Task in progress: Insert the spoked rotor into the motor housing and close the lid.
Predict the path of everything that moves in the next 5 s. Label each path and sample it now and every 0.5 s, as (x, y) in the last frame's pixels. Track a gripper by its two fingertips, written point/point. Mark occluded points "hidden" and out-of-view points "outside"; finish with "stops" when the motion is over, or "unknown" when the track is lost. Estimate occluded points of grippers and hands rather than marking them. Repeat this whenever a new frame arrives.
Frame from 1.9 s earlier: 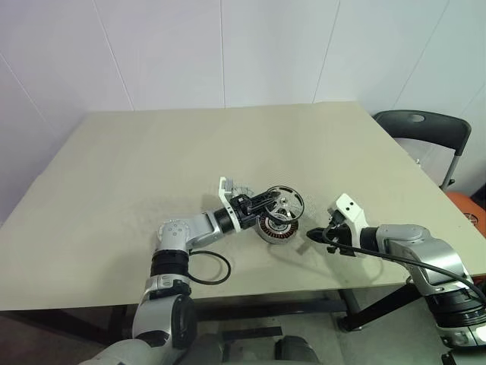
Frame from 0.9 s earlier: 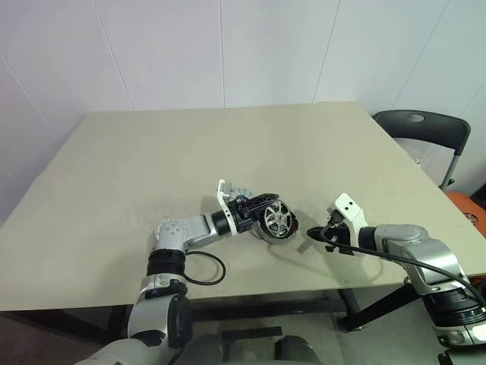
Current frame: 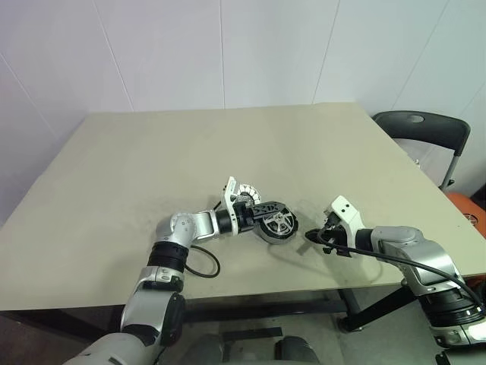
left gripper: (286, 205)/(279, 216) (297, 217)/(287, 220) (291, 230)/(283, 221) (283, 242)/(277, 226) (278, 252)/(273, 232) (287, 240)/(282, 228) (287, 238)/(283, 227) (287, 233)/(282, 223) stops

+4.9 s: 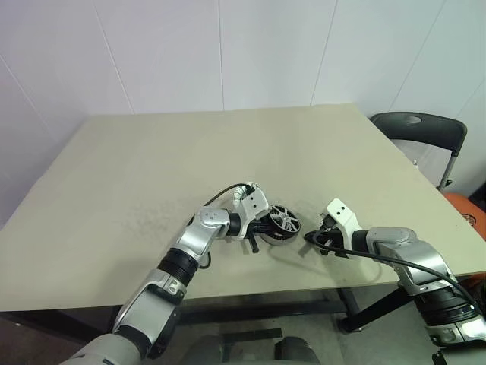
spoked rotor: (283, 221) (279, 221) (279, 225) (279, 230) (278, 233) (278, 233) (277, 233) (276, 233) (277, 233) (273, 226) (270, 221)
left gripper: (289, 230)/(284, 220) (286, 240)/(280, 224) (274, 245)/(271, 228) (259, 248)/(259, 230) (241, 232)/(238, 216) (237, 224)/(231, 209) (236, 229)/(231, 214) (226, 240)/(222, 226) stops
right gripper: (304, 237)/(307, 235) (303, 237)/(306, 235) (303, 237)/(306, 235) (303, 237)/(306, 235) (289, 219)/(292, 216) (276, 218)/(278, 215) (278, 227)/(281, 224) (290, 241)/(292, 236) (292, 252)/(295, 227) (280, 242)/(284, 222) (273, 235)/(278, 218)

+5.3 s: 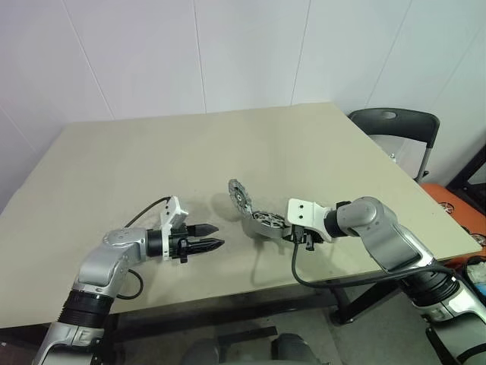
spoked rotor: (270, 221) (257, 214) (244, 224) (245, 226) (245, 226) (245, 226) (248, 222) (252, 216) (255, 215) (258, 224) (260, 233)
round motor housing: (269, 225) (256, 219) (244, 226) (245, 228) (245, 228) (245, 228) (248, 224) (252, 218) (256, 217) (258, 226) (260, 236)
round grey lid: (240, 197) (232, 189) (243, 191) (266, 195) (266, 194) (266, 194) (275, 207) (286, 222) (293, 234) (299, 237) (305, 240)
right gripper: (273, 235)/(277, 217) (264, 230)/(267, 214) (246, 232)/(250, 218) (251, 223)/(253, 214) (263, 231)/(263, 215) (257, 249)/(260, 221) (254, 243)/(257, 218) (252, 236)/(255, 215) (250, 232)/(253, 213) (248, 235)/(246, 213) (245, 237)/(238, 214)

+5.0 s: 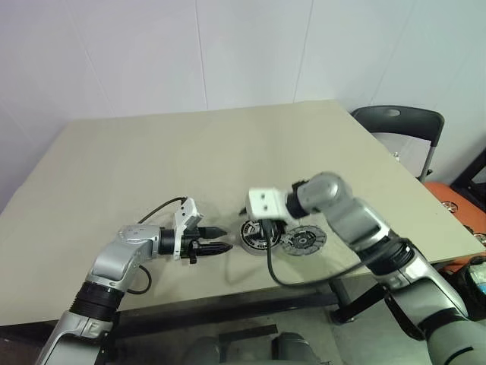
round grey lid: (305, 240) (305, 240) (305, 240) (296, 225) (280, 217) (277, 219) (273, 221) (267, 224) (262, 228) (259, 229) (257, 230)
left gripper: (233, 246)/(228, 233) (240, 250)/(234, 235) (248, 252)/(241, 238) (248, 251)/(241, 236) (248, 249)/(244, 233) (245, 249)/(240, 235) (243, 250)/(238, 236) (243, 252)/(238, 237) (242, 253)/(237, 238) (240, 251)/(235, 236) (235, 249)/(231, 235)
right gripper: (245, 237)/(238, 214) (284, 226)/(284, 209) (333, 244)/(336, 240) (298, 236)/(299, 233) (267, 234)/(269, 230) (269, 233)/(271, 229) (288, 224)/(291, 221) (249, 218)/(252, 215) (259, 216)/(260, 212) (257, 221)/(258, 216) (246, 233)/(253, 222)

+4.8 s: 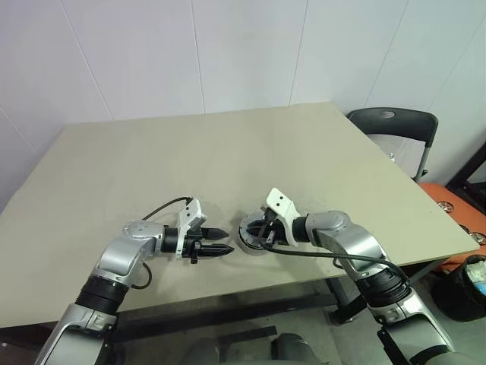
round motor housing: (257, 236) (256, 236) (256, 236) (257, 236) (256, 236) (257, 238) (261, 242) (261, 243) (265, 247) stops
round grey lid: (257, 230) (257, 229) (258, 228) (258, 229) (257, 229) (258, 230) (262, 235) (261, 237) (265, 243) (265, 244) (269, 243)
left gripper: (235, 249)/(230, 235) (236, 249)/(231, 236) (236, 250)/(231, 236) (235, 252)/(230, 238) (235, 251)/(230, 237) (235, 251)/(229, 237) (235, 250)/(229, 236) (235, 250)/(229, 236) (235, 250)/(230, 236) (236, 251)/(231, 237) (245, 249)/(239, 235)
right gripper: (246, 230)/(248, 224) (245, 236)/(260, 219) (244, 237)/(263, 215) (246, 234)/(264, 214) (243, 233)/(261, 213) (245, 231)/(261, 213) (249, 236)/(262, 218) (248, 238)/(262, 219) (252, 248)/(263, 225) (251, 249)/(262, 226) (255, 247)/(266, 225)

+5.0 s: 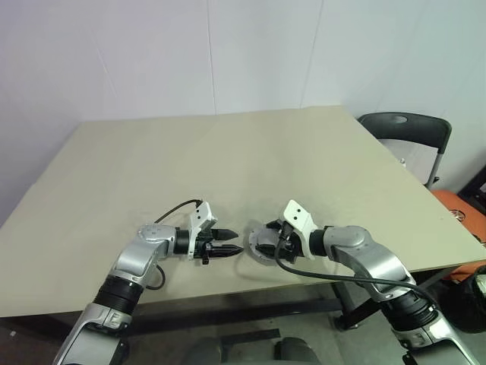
round motor housing: (268, 246) (278, 251) (286, 253) (286, 248) (296, 253) (296, 255) (302, 258) (311, 262) (315, 264) stops
round grey lid: (269, 243) (279, 247) (286, 249) (286, 244) (296, 249) (296, 251) (302, 254) (311, 258) (316, 260) stops
left gripper: (245, 249)/(239, 235) (250, 252)/(245, 237) (257, 252)/(252, 238) (262, 245)/(257, 231) (267, 248)/(262, 232) (269, 248)/(265, 233) (277, 248)/(273, 233) (287, 248)/(283, 233) (307, 247)/(303, 231) (309, 257)/(304, 250) (312, 260)/(308, 254)
right gripper: (255, 247)/(266, 225) (266, 252)/(275, 229) (273, 255)/(282, 232) (273, 250)/(282, 226) (284, 256)/(292, 232) (284, 256)/(293, 233) (290, 260)/(298, 235) (298, 264)/(306, 238) (302, 266)/(310, 240) (300, 265)/(309, 240) (322, 258)/(335, 239)

